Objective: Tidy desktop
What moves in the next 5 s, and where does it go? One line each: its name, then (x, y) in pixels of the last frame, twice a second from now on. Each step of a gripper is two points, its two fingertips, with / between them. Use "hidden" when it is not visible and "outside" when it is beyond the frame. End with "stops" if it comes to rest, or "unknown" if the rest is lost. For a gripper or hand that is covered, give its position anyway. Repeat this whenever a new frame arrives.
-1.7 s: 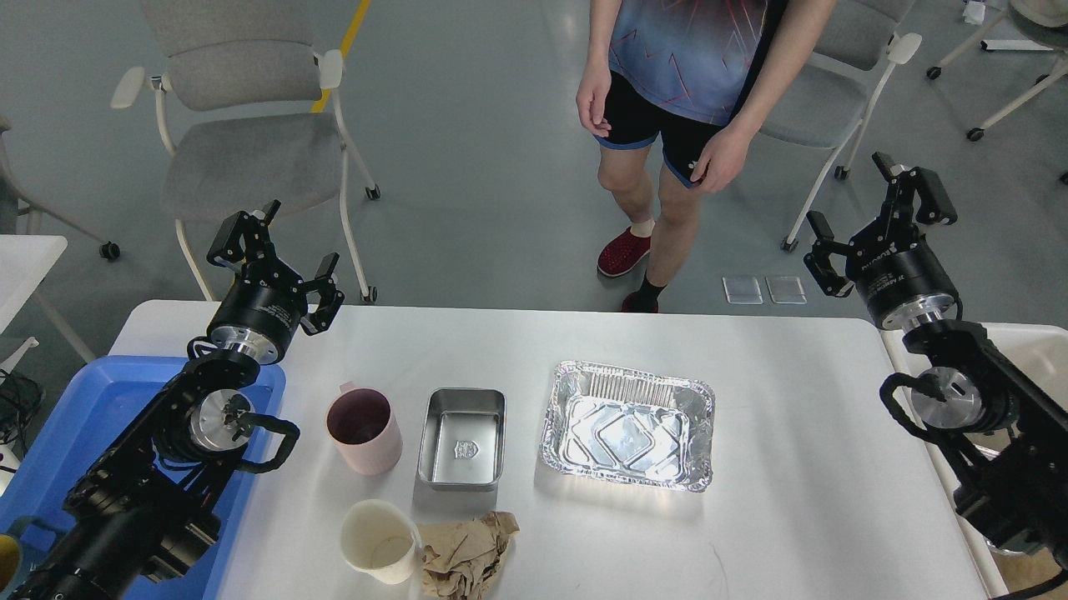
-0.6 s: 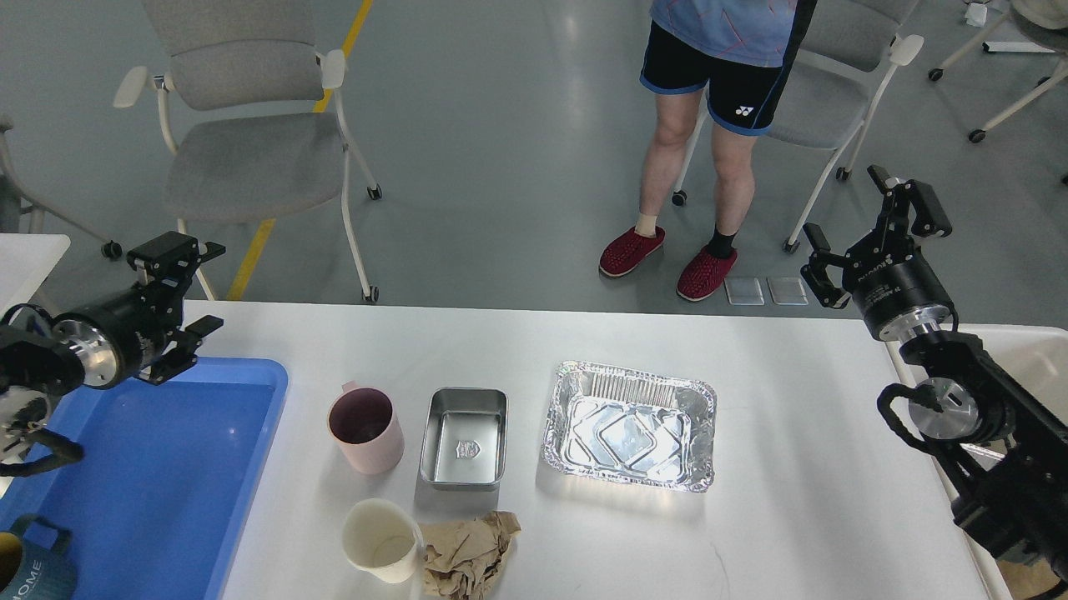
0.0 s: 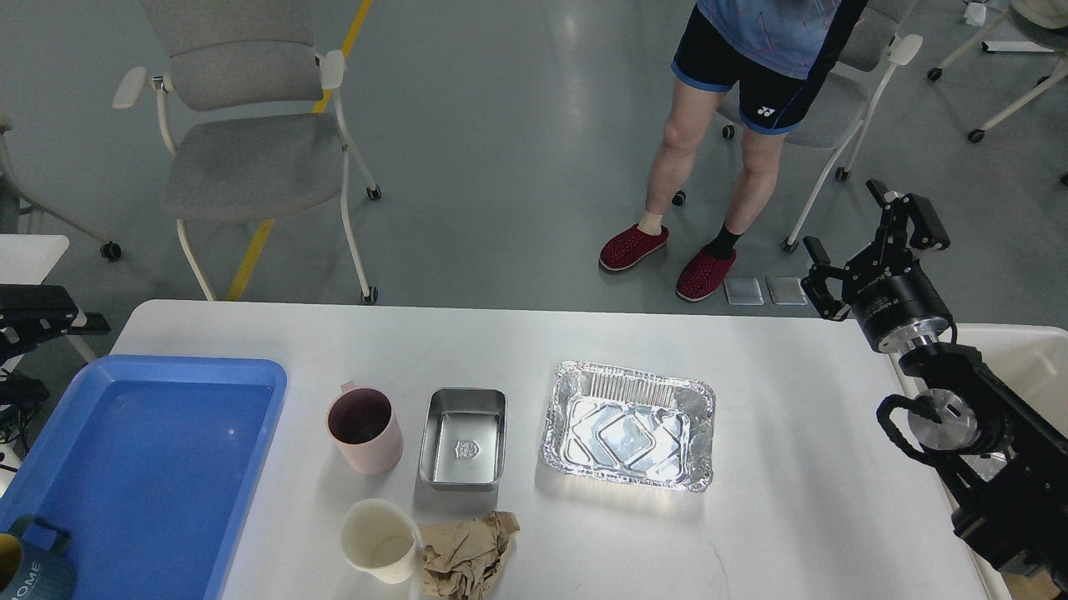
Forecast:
pink mug: (365, 430) (365, 430) (365, 430) (367, 431) (367, 425) (334, 383) (231, 366) (169, 468) (124, 560) (127, 570) (128, 573)
robot's left gripper: (107, 327)/(50, 387) (313, 387)/(260, 420) (333, 408)/(285, 437) (357, 414)/(329, 434) (335, 439)/(335, 439) (311, 399)/(311, 399) (170, 318)/(170, 318) (128, 505)/(128, 506) (70, 582)/(64, 587) (110, 555)/outside (113, 472)/(43, 521)
robot's right gripper: (867, 175)/(809, 227) (867, 181)/(810, 232) (867, 193)/(811, 244) (866, 192)/(810, 243) (867, 194)/(811, 245) (867, 194)/(811, 244) (869, 199)/(814, 249) (864, 198)/(808, 249) (854, 201)/(799, 250) stops

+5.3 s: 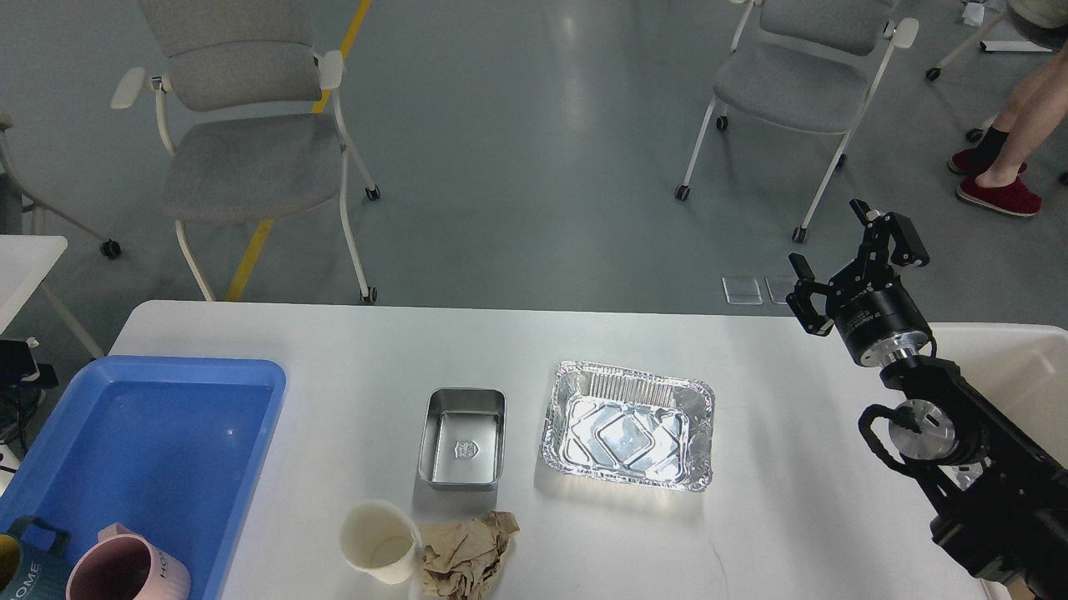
small steel container: (462, 438) (462, 438) (462, 438) (462, 438) (479, 438) (481, 434) (405, 330) (271, 244) (196, 346) (164, 412) (175, 412)
robot's left gripper: (52, 377)/outside (254, 344)/(198, 371) (407, 388)/(357, 410) (462, 413)/(423, 429) (464, 438)/(450, 443) (450, 452)/(450, 452) (378, 341)/(378, 341) (232, 244)/(232, 244) (145, 375)/(145, 375) (140, 441)/(126, 454) (155, 385)/(109, 439)
robot's right gripper: (850, 195)/(795, 245) (833, 199)/(778, 248) (829, 201)/(774, 250) (827, 204)/(772, 253) (830, 205)/(776, 254) (831, 207)/(778, 256) (831, 206)/(778, 255) (829, 208)/(775, 257) (827, 209)/(774, 257) (829, 220)/(776, 268) (827, 219)/(774, 268)

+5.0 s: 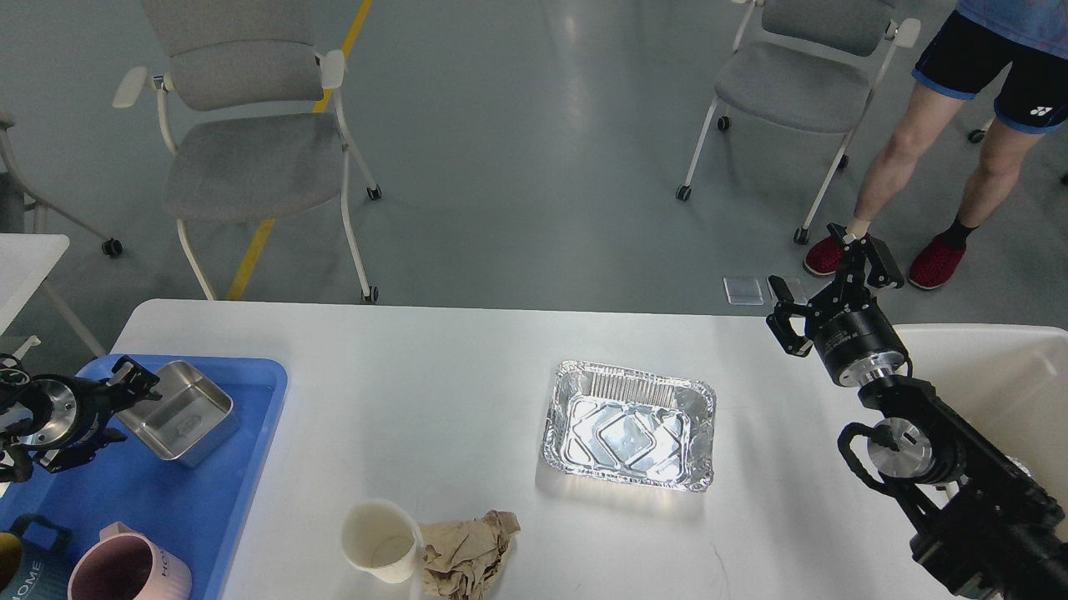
aluminium foil tray: (627, 427) (627, 427) (627, 427) (627, 427) (627, 427) (627, 427) (627, 427) (627, 427) (629, 419) (662, 371) (760, 272)
robot's left gripper: (156, 384)/(110, 438) (220, 177)/(229, 243) (291, 217)/(336, 266) (272, 253)/(323, 301) (248, 295)/(291, 346) (246, 308)/(288, 359) (245, 316)/(286, 367) (241, 320)/(282, 371) (246, 322)/(286, 373) (245, 323)/(285, 374) (246, 315)/(287, 365)
robot's right gripper: (827, 219)/(774, 268) (823, 219)/(770, 267) (756, 245)/(725, 301) (740, 278)/(753, 338) (862, 357)/(915, 411) (809, 380)/(866, 415) (709, 424)/(763, 453) (682, 433)/(703, 444) (688, 450)/(688, 450) (703, 408)/(703, 408) (815, 303)/(815, 303)

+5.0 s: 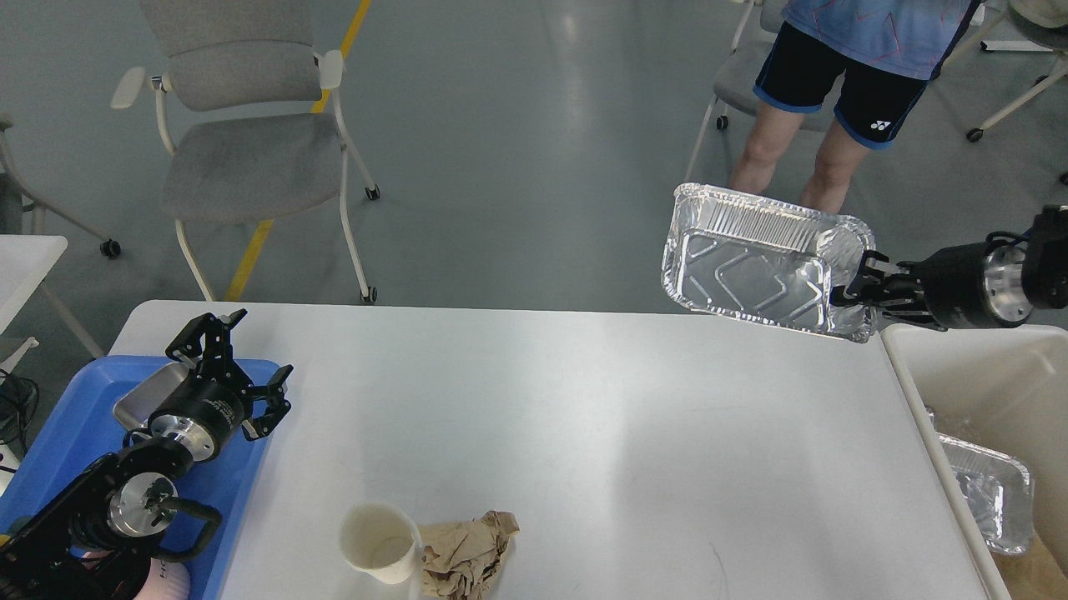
aluminium foil tray: (769, 262) (778, 272) (742, 288) (735, 295) (739, 299) (741, 302) (740, 310) (736, 313) (727, 306) (722, 303) (717, 302)
white paper cup: (381, 542) (381, 542) (381, 542) (381, 542) (382, 543) (382, 543) (334, 490) (315, 335) (427, 183) (634, 227) (711, 268)
robot's left gripper: (247, 314)/(288, 365) (292, 310)/(328, 364) (299, 396)/(272, 459) (230, 465)/(177, 524) (359, 524)/(306, 563) (370, 546)/(369, 547) (328, 531)/(328, 531) (245, 313)/(245, 313) (448, 169)/(448, 169) (644, 264)/(643, 265) (696, 245)/(653, 288)
robot's right gripper: (825, 294)/(825, 294) (830, 307)/(830, 307) (797, 318)/(797, 318) (789, 328)/(789, 328) (794, 332)/(794, 332) (795, 335)/(795, 335) (794, 341)/(794, 341) (786, 346)/(786, 346) (781, 337)/(781, 337) (771, 333)/(771, 333) (769, 333)/(769, 333)

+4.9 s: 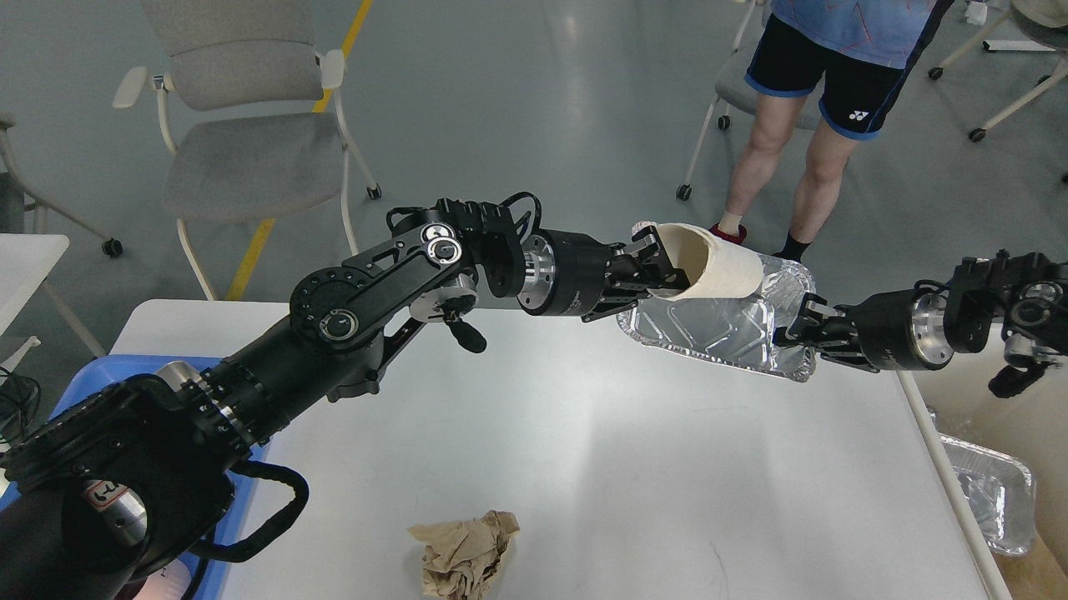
aluminium foil tray: (718, 302) (716, 303) (716, 303) (707, 305) (638, 327) (642, 335) (645, 339) stops
white paper cup: (699, 263) (774, 290) (776, 293) (767, 295) (693, 313) (699, 322) (702, 326) (707, 328) stops
crumpled brown paper: (466, 555) (466, 555) (466, 555) (466, 555) (466, 555) (466, 555) (466, 555) (471, 559) (406, 459) (276, 327) (296, 247)
robot's left gripper: (699, 253)/(663, 287) (691, 239)/(646, 286) (559, 233)/(509, 264) (331, 370)/(272, 387) (293, 425)/(232, 446) (445, 448)/(391, 467) (475, 533)/(420, 553) (457, 562)/(456, 562) (401, 458)/(401, 458) (266, 299)/(266, 299) (334, 228)/(333, 229)
robot's right gripper: (769, 333)/(769, 333) (769, 333)/(769, 333) (769, 334)/(769, 334) (759, 337)/(759, 337) (689, 354)/(689, 354) (694, 362)/(694, 362) (698, 367)/(698, 367) (702, 367)/(702, 367) stops

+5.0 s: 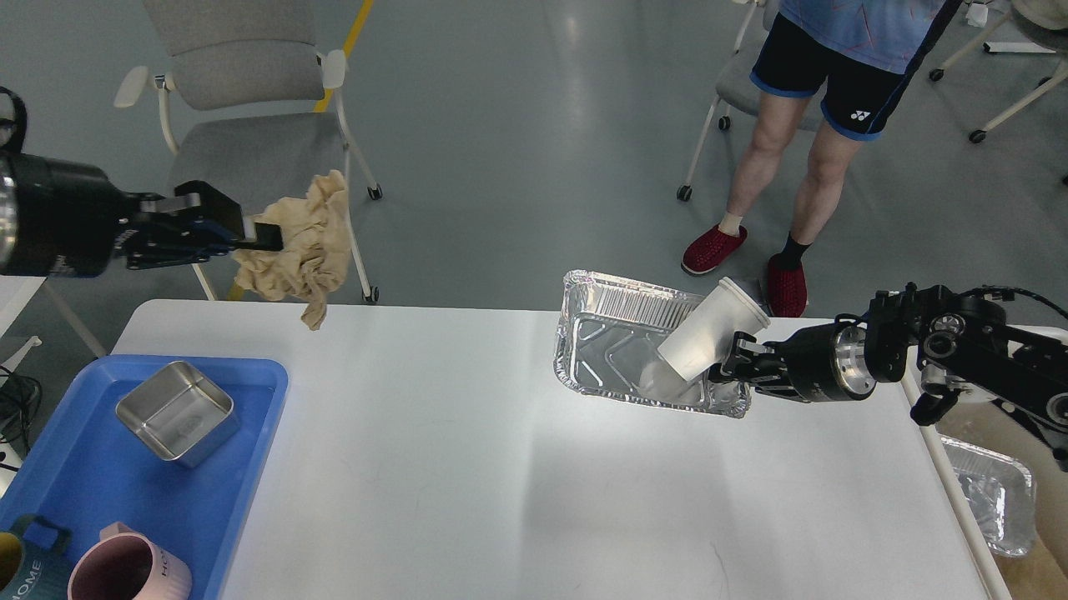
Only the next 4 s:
aluminium foil tray: (652, 343) (651, 343) (649, 343) (652, 345) (655, 336) (799, 323) (903, 365) (935, 426) (967, 487)
white paper cup: (711, 330) (710, 331) (709, 332) (718, 332) (721, 324) (868, 323) (960, 372) (964, 431) (967, 489)
crumpled brown paper: (297, 247) (525, 290) (613, 331) (641, 341) (644, 333) (788, 314) hidden hidden hidden
robot's left gripper: (339, 228)/(337, 229) (547, 277)/(545, 278) (621, 275)/(571, 302) (581, 193)/(554, 253) (346, 190)/(390, 243) (301, 243)/(350, 289) (281, 265)/(330, 310) (286, 264)/(333, 310) (311, 251)/(356, 300)
robot's right gripper: (706, 370)/(706, 370) (704, 370)/(704, 370) (705, 370)/(705, 370) (706, 370)/(706, 370) (705, 363)/(705, 363) (839, 353)/(839, 353) (1066, 412)/(1066, 412) outside (1035, 377)/(1025, 443)

